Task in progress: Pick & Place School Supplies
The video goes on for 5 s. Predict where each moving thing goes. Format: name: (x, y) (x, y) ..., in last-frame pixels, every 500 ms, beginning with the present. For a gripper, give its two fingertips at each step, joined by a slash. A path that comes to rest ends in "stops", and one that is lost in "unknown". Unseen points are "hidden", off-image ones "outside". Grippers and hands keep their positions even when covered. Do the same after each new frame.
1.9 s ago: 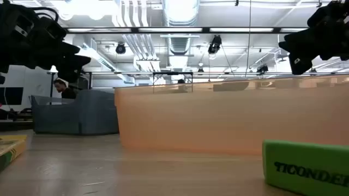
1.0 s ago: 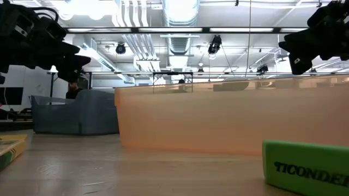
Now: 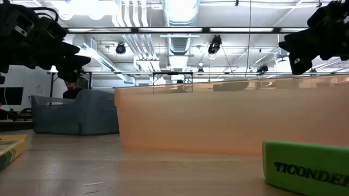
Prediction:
robot's left gripper: (90, 75)/(81, 65) (90, 75)/(81, 65) (90, 75)/(81, 65) (92, 73)/(83, 63) (93, 55)/(85, 42) (99, 49)/(96, 40) (117, 50)/(118, 42) (124, 59)/(127, 53) (125, 87)/(128, 82) (127, 103)/(131, 100) (125, 117)/(127, 115)

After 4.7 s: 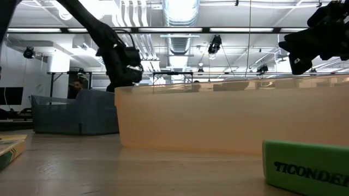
green-handled scissors: hidden hidden hidden hidden hidden hidden (103, 72) (89, 72) (84, 93) (78, 115) (76, 125)
robot's left gripper: (126, 110)/(130, 108) (126, 119)/(128, 117) (125, 126)/(126, 125) (125, 128)/(126, 127) (126, 126)/(127, 126) (128, 98)/(129, 97) (114, 72)/(115, 71) (102, 72)/(102, 71) (95, 97)/(95, 97) (88, 117)/(88, 117) (88, 118)/(87, 117)

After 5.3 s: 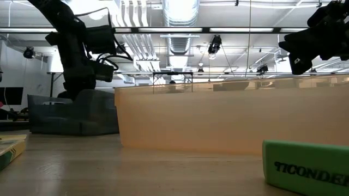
robot's left gripper: (88, 118)/(89, 116) (103, 101)/(105, 98) (120, 67)/(129, 60) (131, 66)/(143, 57) (143, 81)/(157, 76) (144, 100)/(160, 97) (144, 118)/(159, 116) (143, 126)/(158, 125) (142, 128)/(158, 127) (142, 128)/(158, 127) (146, 128)/(154, 127)

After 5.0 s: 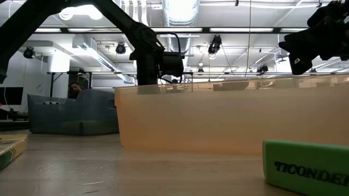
green-handled scissors: hidden hidden hidden hidden (129, 63) (93, 61) (71, 80) (66, 105) (64, 116) stops
robot's left gripper: (146, 128)/(154, 127) (148, 127)/(151, 127) (155, 118)/(158, 117) (147, 90)/(150, 90) (128, 65)/(131, 65) (103, 62)/(104, 62) (91, 85)/(90, 84) (91, 103)/(90, 103) (85, 115)/(83, 115) (85, 116)/(83, 115) (86, 111)/(84, 110)

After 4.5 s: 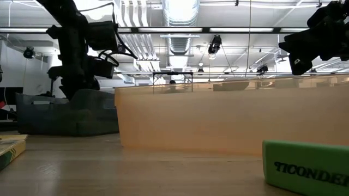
robot's left gripper: (85, 116)/(83, 115) (86, 111)/(84, 110) (97, 80)/(98, 77) (111, 54)/(115, 49) (109, 46)/(111, 40) (110, 35)/(110, 27) (107, 15)/(105, 4) outside outside outside (10, 28)/outside

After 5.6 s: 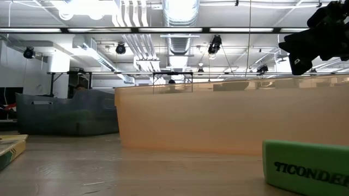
yellow and green crayon box: (10, 150) (10, 150) (12, 151) (24, 154) (41, 159) (45, 160) stops
robot's left gripper: outside outside outside outside (10, 140)/outside (34, 21)/outside (50, 12)/outside (45, 11)/outside (45, 17)/outside (43, 20)/(29, 1) (37, 28)/(22, 12)
robot's right gripper: (284, 41)/(279, 46) (284, 41)/(279, 46) (284, 41)/(279, 46) (284, 41)/(279, 46) (284, 41)/(279, 46) (284, 41)/(279, 46) (284, 41)/(279, 46) (279, 18)/(275, 24) outside outside outside

